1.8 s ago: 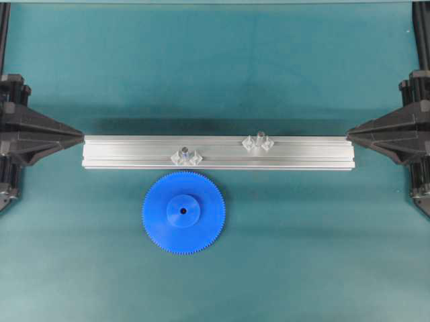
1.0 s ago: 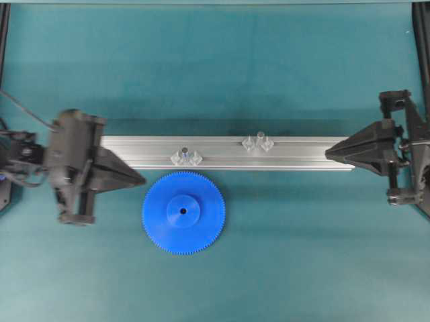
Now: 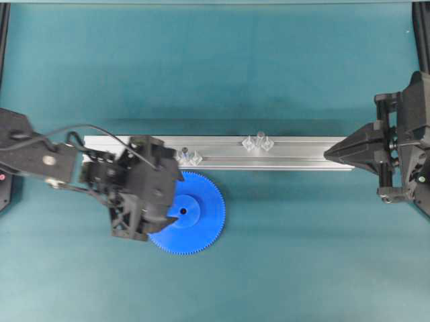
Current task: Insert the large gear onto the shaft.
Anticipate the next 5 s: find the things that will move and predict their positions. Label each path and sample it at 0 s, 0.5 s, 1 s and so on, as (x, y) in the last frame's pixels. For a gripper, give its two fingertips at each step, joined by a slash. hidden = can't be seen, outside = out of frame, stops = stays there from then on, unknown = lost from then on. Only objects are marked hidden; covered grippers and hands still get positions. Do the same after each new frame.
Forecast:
robot's left gripper: (186, 179)/(175, 226) (191, 187)/(181, 230) (195, 190)/(186, 232) (195, 190)/(186, 232) (192, 189)/(183, 231) (190, 190)/(181, 233) (189, 192)/(179, 234) (189, 193)/(179, 236) (191, 189)/(183, 231) (195, 191)/(190, 232) (194, 194)/(190, 229)
robot's right gripper: (327, 156)/(327, 151) (328, 157)/(328, 152) (331, 158)/(331, 154) (335, 158)/(335, 154) (336, 159)/(336, 154) (337, 160)/(337, 156) (340, 160)/(340, 155) (341, 161)/(341, 156) (345, 160)/(345, 156) stops

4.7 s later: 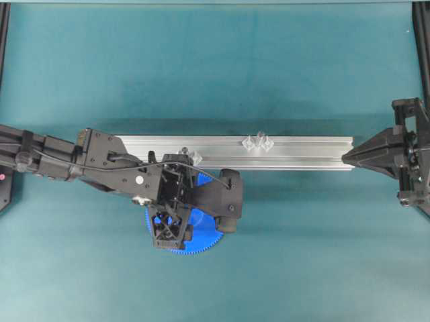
large blue gear: (187, 212) (186, 211) (186, 210) (203, 188) (233, 156) (258, 146) (263, 136) stops
robot's left gripper: (194, 194)/(190, 229) (194, 193)/(190, 229) (195, 190)/(189, 228) (208, 172)/(197, 211) (244, 135)/(234, 173) (274, 125)/(264, 162) (273, 113)/(264, 150) (271, 110)/(263, 147) (270, 121)/(261, 158) (268, 121)/(260, 158) (270, 113)/(264, 150)
robot's right gripper: (345, 160)/(345, 156) (345, 161)/(345, 156) (345, 161)/(345, 156) (347, 158)/(347, 154) (352, 155)/(352, 151) (353, 155)/(353, 150) (357, 155)/(357, 150) stops

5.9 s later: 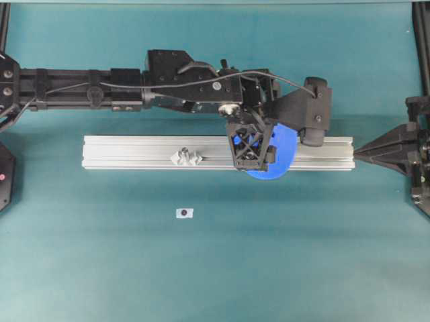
robot's left gripper: (267, 120)/(263, 161) (256, 121)/(254, 162) (264, 122)/(262, 163) (268, 121)/(265, 162) (272, 119)/(270, 161) (271, 118)/(269, 162) (283, 114)/(281, 160) (280, 118)/(278, 164) (280, 127)/(277, 171) (280, 102)/(278, 141) (258, 118)/(255, 145)

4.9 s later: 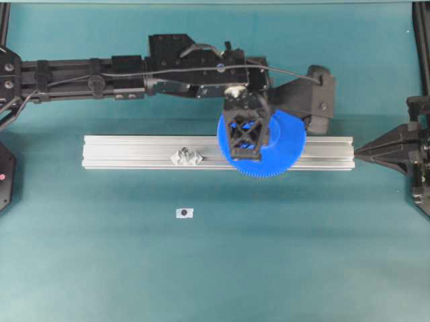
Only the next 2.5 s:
robot's left gripper: (265, 114)/(262, 143) (264, 118)/(261, 145) (271, 126)/(267, 153) (258, 108)/(256, 137) (226, 86)/(227, 119) (180, 86)/(181, 120)
robot's right gripper: (357, 156)/(357, 151) (357, 152)/(357, 148) (357, 149)/(358, 145) (358, 149)/(358, 145) stops

